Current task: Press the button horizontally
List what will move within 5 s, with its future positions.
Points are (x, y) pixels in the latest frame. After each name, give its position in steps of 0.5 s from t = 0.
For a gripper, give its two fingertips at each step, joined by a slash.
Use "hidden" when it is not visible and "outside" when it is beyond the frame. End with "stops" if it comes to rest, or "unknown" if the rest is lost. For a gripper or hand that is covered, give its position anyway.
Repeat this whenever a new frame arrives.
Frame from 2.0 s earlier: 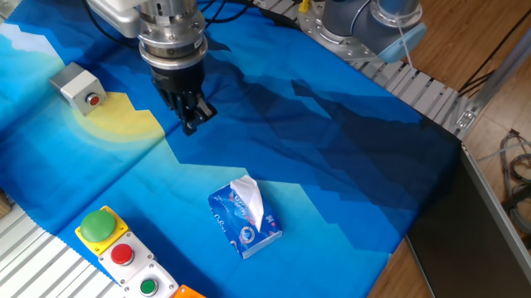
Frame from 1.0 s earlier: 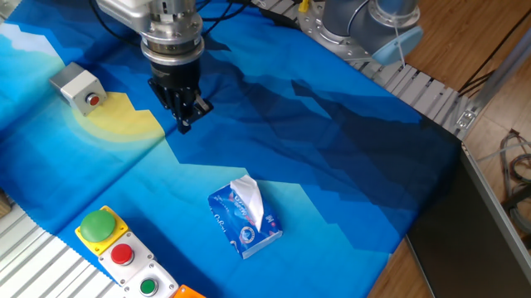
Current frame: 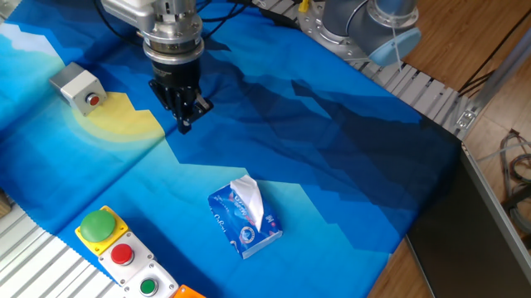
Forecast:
gripper: (187, 130)/(186, 129) (188, 129)/(188, 128) (186, 116)/(186, 116) (180, 116)/(180, 116) (149, 110)/(149, 109) (134, 108)/(134, 108) (141, 113)/(140, 113) (141, 109)/(141, 109) (135, 109)/(134, 109) (125, 111)/(125, 111) (124, 104)/(124, 104)

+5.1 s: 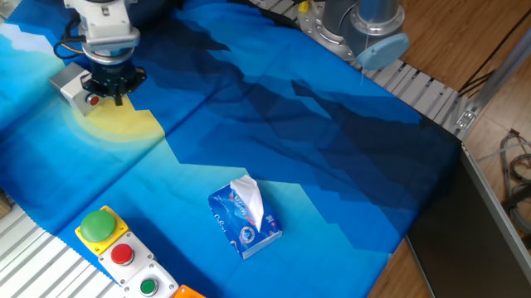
gripper: (120, 103)/(119, 103) (110, 103)/(110, 103) (108, 106)/(107, 106) (107, 105)/(107, 105) (106, 105)/(106, 105) (104, 106)/(104, 106) (103, 107)/(102, 107) (102, 106)/(101, 106) (100, 105)/(100, 105) (99, 105)/(98, 105) (95, 104)/(95, 104)

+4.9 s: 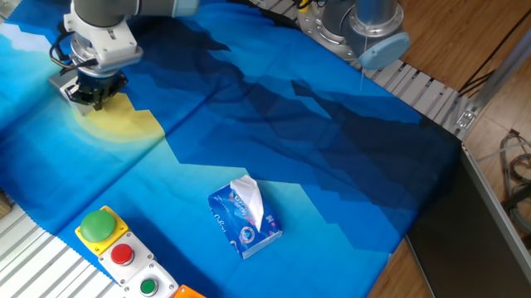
gripper: (97, 105)/(97, 105) (93, 101)/(92, 101) (94, 101)/(93, 101) (92, 98)/(92, 98) (94, 99)/(94, 99) (108, 101)/(107, 101) (130, 107)/(130, 107) (134, 99)/(134, 99) (129, 94)/(129, 94) (125, 94)/(125, 94) (146, 90)/(145, 90)

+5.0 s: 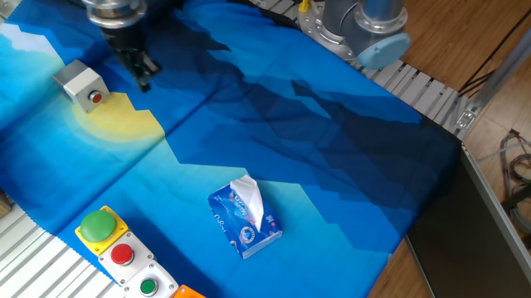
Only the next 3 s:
gripper: (146, 90)/(146, 90) (186, 112)/(185, 111) (181, 112)/(180, 112) (176, 112)/(176, 112) (193, 118)/(192, 118) (197, 128)/(197, 127) (197, 131)/(197, 130)

